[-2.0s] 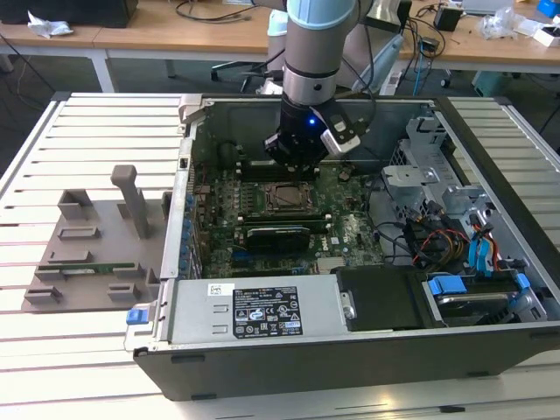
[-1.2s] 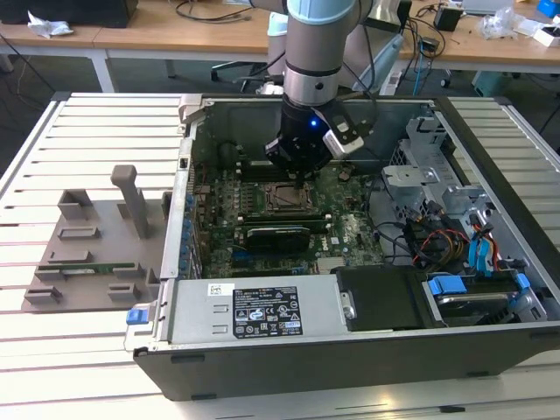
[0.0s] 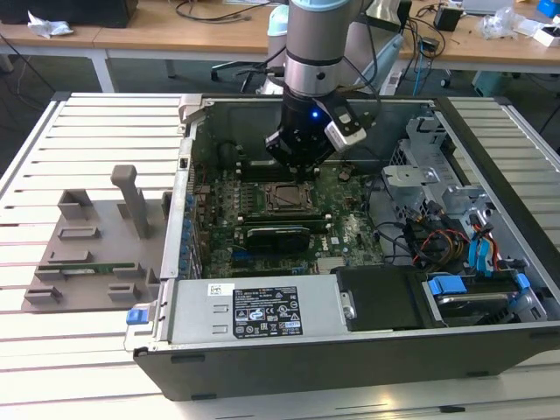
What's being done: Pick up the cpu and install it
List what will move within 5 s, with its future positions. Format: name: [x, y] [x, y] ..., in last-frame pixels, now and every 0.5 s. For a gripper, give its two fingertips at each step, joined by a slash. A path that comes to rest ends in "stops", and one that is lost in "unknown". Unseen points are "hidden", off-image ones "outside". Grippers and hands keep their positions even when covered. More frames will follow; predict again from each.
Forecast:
gripper: [299, 181]/[298, 182] [299, 180]/[299, 180] [299, 178]/[299, 178] [300, 176]/[299, 176] [300, 174]/[300, 174] [300, 170]/[300, 170] [301, 167]/[301, 167] stops

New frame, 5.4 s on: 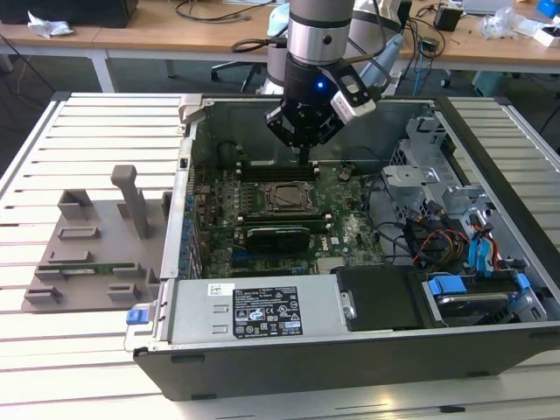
gripper: [302, 164]/[301, 164] [302, 164]/[301, 164] [302, 164]/[301, 164] [303, 169]/[302, 169] [303, 171]/[303, 171] [303, 173]/[303, 173] [303, 173]/[303, 173] [303, 171]/[303, 171] [304, 177]/[304, 177] [305, 182]/[304, 182] [305, 185]/[304, 185]

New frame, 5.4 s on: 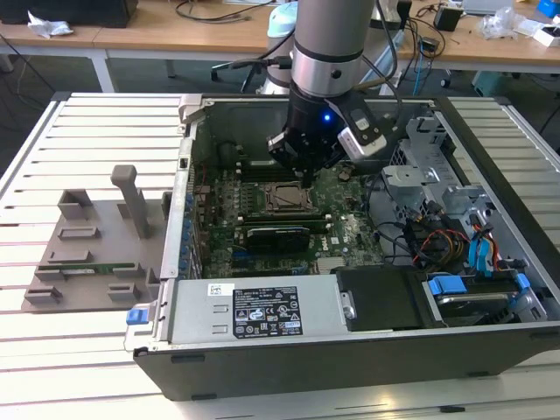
gripper: [305, 186]/[305, 186] [305, 187]/[305, 187] [305, 188]/[305, 188] [305, 190]/[305, 190] [305, 192]/[304, 192] [301, 199]/[301, 199] [298, 203]/[298, 203] [291, 208]/[291, 208] [283, 211]/[283, 211] [278, 212]/[277, 212] [266, 213]/[265, 213]

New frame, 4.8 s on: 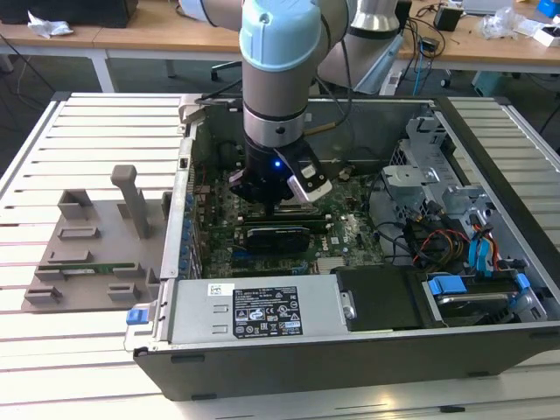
gripper: [269, 213]/[269, 213] [263, 212]/[262, 212] [262, 212]/[262, 212] [262, 211]/[262, 211] [262, 212]/[262, 212] [263, 210]/[263, 210] [271, 208]/[271, 208] [279, 204]/[279, 204] [283, 201]/[282, 201] [285, 198]/[285, 198] [286, 190]/[286, 190]

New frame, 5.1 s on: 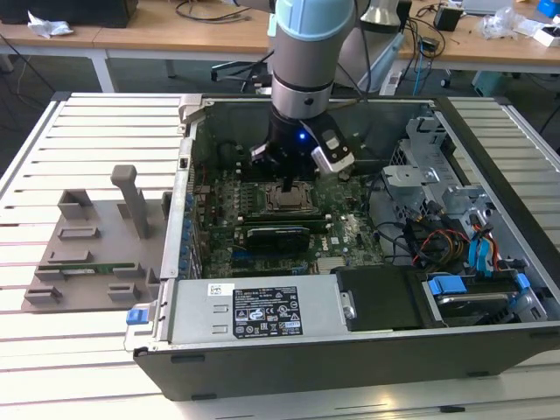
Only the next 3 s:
gripper: [286, 189]/[286, 189] [286, 185]/[286, 185] [287, 183]/[286, 183] [287, 180]/[287, 180] [287, 176]/[287, 176] [288, 171]/[287, 171] [288, 169]/[288, 169]

